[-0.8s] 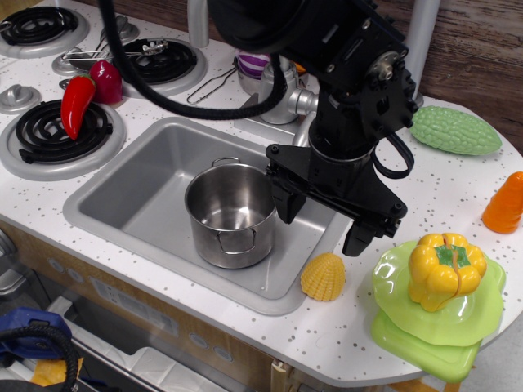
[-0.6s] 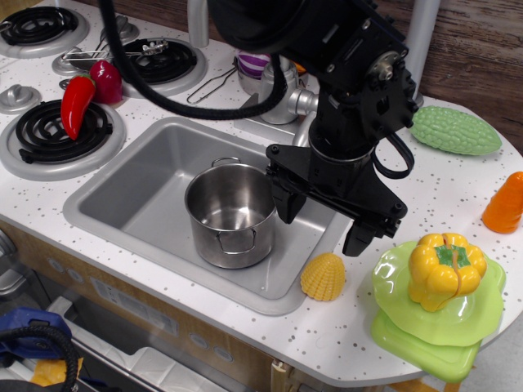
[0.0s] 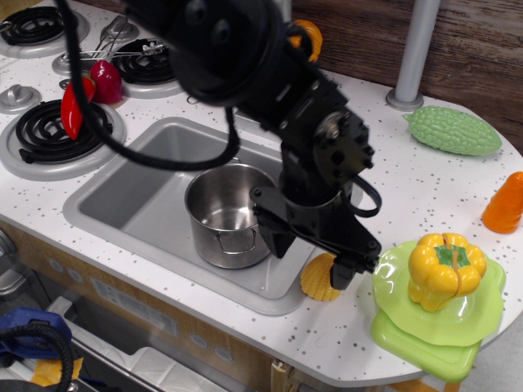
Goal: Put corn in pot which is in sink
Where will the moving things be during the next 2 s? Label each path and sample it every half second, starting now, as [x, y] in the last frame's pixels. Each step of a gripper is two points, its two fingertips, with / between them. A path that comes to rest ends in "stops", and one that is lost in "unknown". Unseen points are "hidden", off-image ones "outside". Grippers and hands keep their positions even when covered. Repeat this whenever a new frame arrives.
yellow toy corn: [323, 277] [315, 268] [290, 242] [265, 216] [240, 190]
black robot gripper: [279, 256]/[337, 288] [277, 256]/[329, 287] [263, 233]/[303, 262] [248, 209]/[278, 236] [233, 186]/[252, 211]

